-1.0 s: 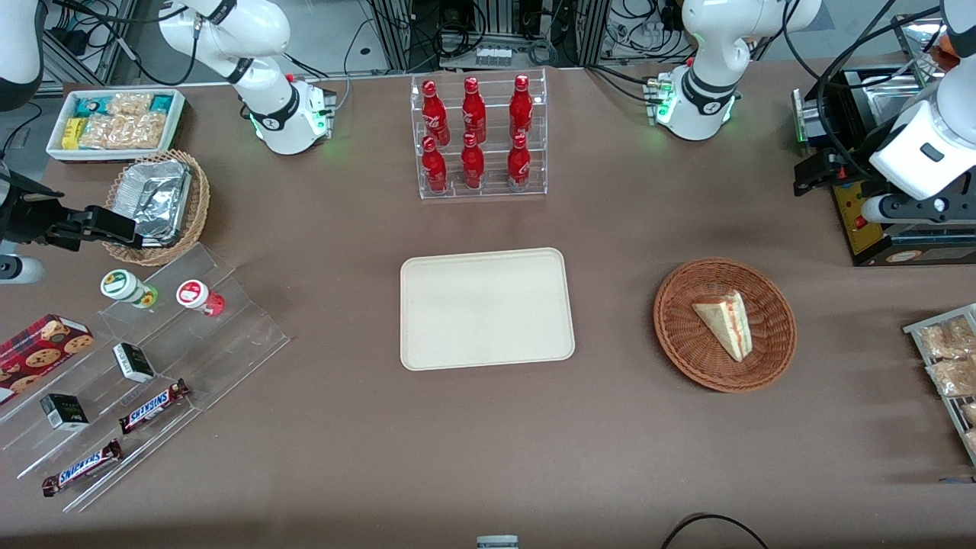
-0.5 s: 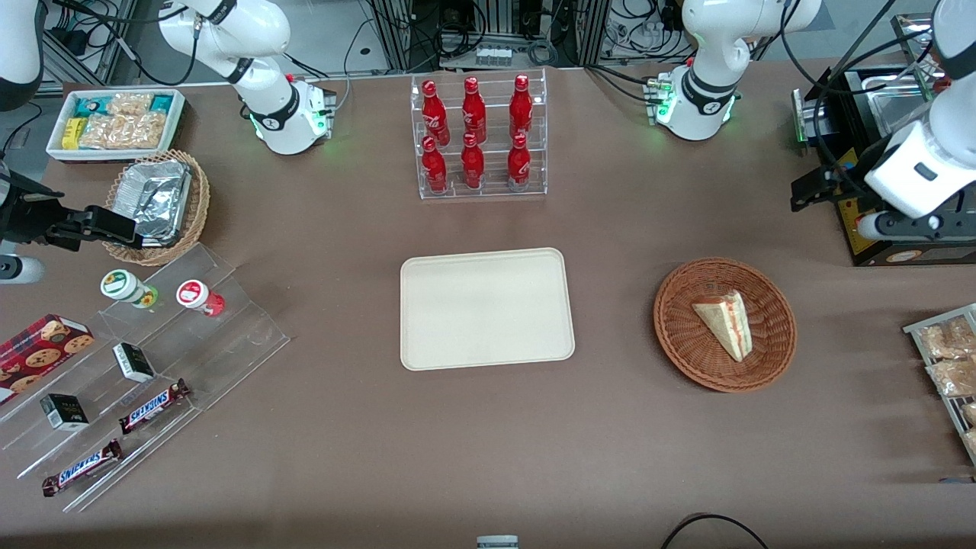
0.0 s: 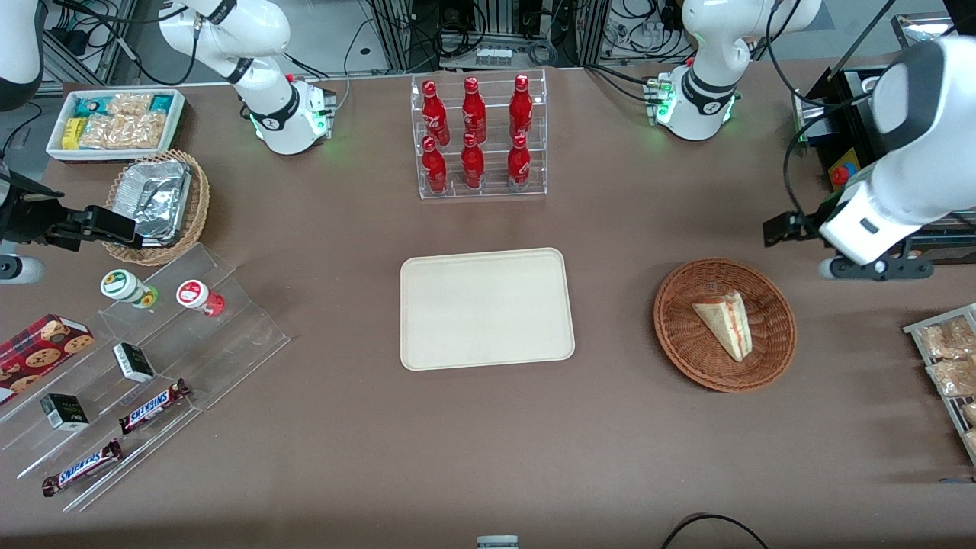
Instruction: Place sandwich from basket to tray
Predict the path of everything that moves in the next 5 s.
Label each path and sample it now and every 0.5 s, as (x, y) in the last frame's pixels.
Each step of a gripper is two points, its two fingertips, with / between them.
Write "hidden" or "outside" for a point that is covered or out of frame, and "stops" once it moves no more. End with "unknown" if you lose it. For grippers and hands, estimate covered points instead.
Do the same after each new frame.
triangular sandwich: (726, 323) (726, 323) (726, 323) (726, 323) (726, 323) (726, 323) (721, 321) (683, 315) (608, 309) (536, 308) (503, 311)
gripper: (769, 242)/(823, 242) (744, 274)/(792, 273) (732, 297)/(776, 291) (725, 313)/(762, 293) (718, 317)/(752, 297) (716, 316)/(740, 302) (725, 307)/(735, 302) (686, 300)/(693, 297) (601, 281)/(608, 280) (531, 286)/(538, 285) (495, 293)/(502, 292)

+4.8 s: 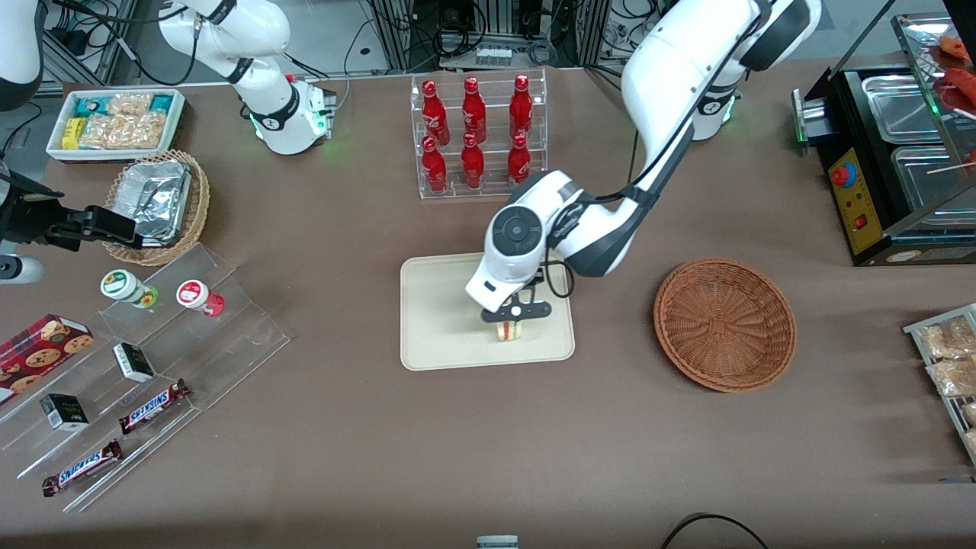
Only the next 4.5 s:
gripper: (507, 289)/(513, 289) (490, 296)/(497, 295) (491, 299)/(497, 298) (484, 300)/(505, 297) (473, 301)/(515, 295) (501, 296)/(549, 293) (609, 307)/(662, 310) (688, 298)/(742, 301) (716, 274)/(772, 277) (766, 228)/(824, 233)

